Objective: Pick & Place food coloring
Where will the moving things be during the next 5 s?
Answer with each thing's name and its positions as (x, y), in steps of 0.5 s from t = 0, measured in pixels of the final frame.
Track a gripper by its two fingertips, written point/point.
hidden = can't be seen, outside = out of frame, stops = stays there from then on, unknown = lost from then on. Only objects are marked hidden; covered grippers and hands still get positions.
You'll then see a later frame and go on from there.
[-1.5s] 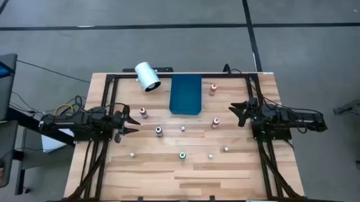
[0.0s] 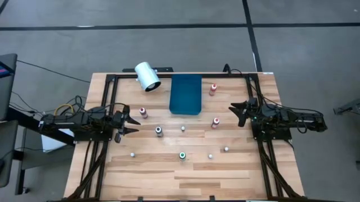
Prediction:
robot's left gripper: (141, 125)/(139, 130) (141, 125)/(139, 130) (141, 125)/(139, 130) (141, 125)/(139, 130) (141, 124)/(140, 130) (141, 119)/(141, 124) stops
robot's right gripper: (229, 107)/(231, 104) (229, 107)/(231, 104) (229, 107)/(231, 104) (229, 107)/(231, 104) (229, 107)/(231, 104) (229, 107)/(231, 104) (230, 103)/(232, 100) (226, 97)/(228, 93) (221, 90)/(223, 85) (219, 89)/(222, 82) (216, 89)/(219, 81)

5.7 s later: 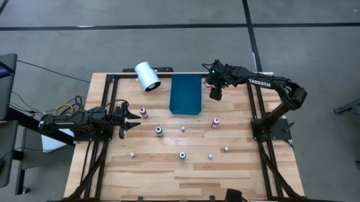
red food coloring bottle: (213, 90) (213, 90) (213, 90) (213, 89) (213, 87) (210, 84) (207, 80) (203, 78) stops
robot's right gripper: (212, 89)/(214, 82) (212, 89)/(215, 82) (213, 88)/(216, 82) (214, 87)/(216, 84) (214, 86)/(215, 85) (214, 86)/(214, 86) (214, 87)/(215, 86) (214, 87)/(214, 85) (210, 84)/(211, 82) (207, 85)/(209, 81) (202, 86)/(206, 79)

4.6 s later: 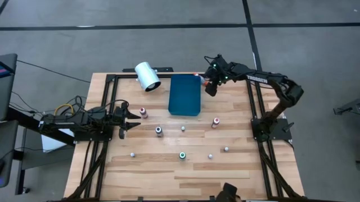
red food coloring bottle: (202, 79) (202, 79) (201, 79) (201, 79) (202, 79) (204, 79) (205, 79) (197, 83) (189, 87) (178, 95) (165, 106)
robot's left gripper: (141, 118)/(141, 124) (141, 118)/(141, 124) (141, 115)/(141, 120) (141, 115)/(141, 120) (141, 115)/(141, 120) (141, 115)/(141, 120) (141, 115)/(141, 120) (141, 116)/(141, 120) (141, 115)/(141, 119) (138, 109)/(137, 113) (137, 106)/(135, 110)
robot's right gripper: (206, 88)/(208, 82) (203, 85)/(206, 78) (204, 85)/(207, 79) (203, 87)/(206, 81) (203, 86)/(205, 82) (205, 85)/(207, 82) (210, 86)/(212, 83) (215, 85)/(217, 82) (202, 93)/(202, 90) (183, 103)/(182, 99) (167, 114)/(166, 110)

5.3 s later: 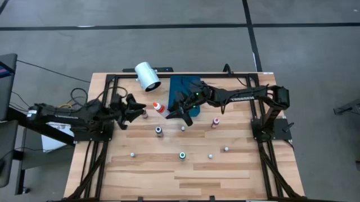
robot's left gripper: (146, 105)/(145, 110) (162, 107)/(161, 112) (162, 107)/(162, 112) (162, 102)/(162, 107) (161, 100)/(161, 104) (161, 97)/(161, 102) (161, 97)/(160, 103) (161, 97)/(160, 104) (161, 96)/(161, 103) (161, 94)/(160, 101) (169, 95)/(169, 101)

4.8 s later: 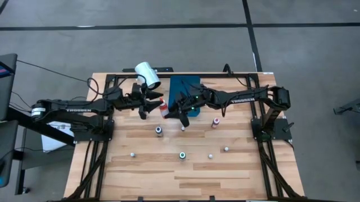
red food coloring bottle: (164, 108) (164, 107) (164, 107) (164, 107) (164, 106) (165, 103) (165, 100) (173, 98) (180, 94) (182, 88) (183, 82)
robot's left gripper: (163, 94)/(163, 101) (166, 94)/(166, 100) (163, 94)/(163, 99) (163, 97)/(163, 98) (163, 96)/(163, 97) (163, 96)/(163, 97) (163, 93)/(163, 94) (170, 93)/(171, 94) (186, 89)/(186, 90) (193, 82)/(193, 83) (184, 75)/(185, 76)
robot's right gripper: (165, 116)/(164, 113) (165, 115)/(165, 112) (165, 115)/(165, 112) (165, 115)/(165, 112) (165, 115)/(165, 111) (167, 113)/(166, 107) (172, 106)/(171, 101) (181, 89)/(180, 85) (195, 70)/(194, 65) (199, 67)/(199, 62) (199, 67)/(199, 62)

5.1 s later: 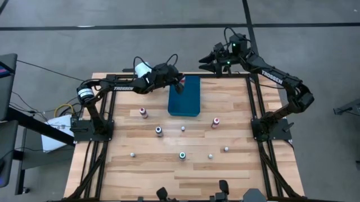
robot's left gripper: (184, 74)/(184, 75) (181, 75)/(182, 76) (178, 76)/(179, 77) (176, 76)/(177, 77) (178, 76)/(179, 77) (178, 77)/(179, 78) (178, 77)/(179, 78) (175, 74)/(179, 76) (171, 68)/(175, 72) (149, 92)/(153, 94) (140, 105)/(145, 106)
robot's right gripper: (199, 67)/(199, 62) (199, 67)/(199, 62) (199, 68)/(199, 63) (198, 68)/(198, 63) (197, 71)/(197, 66) (197, 72)/(196, 67) stops

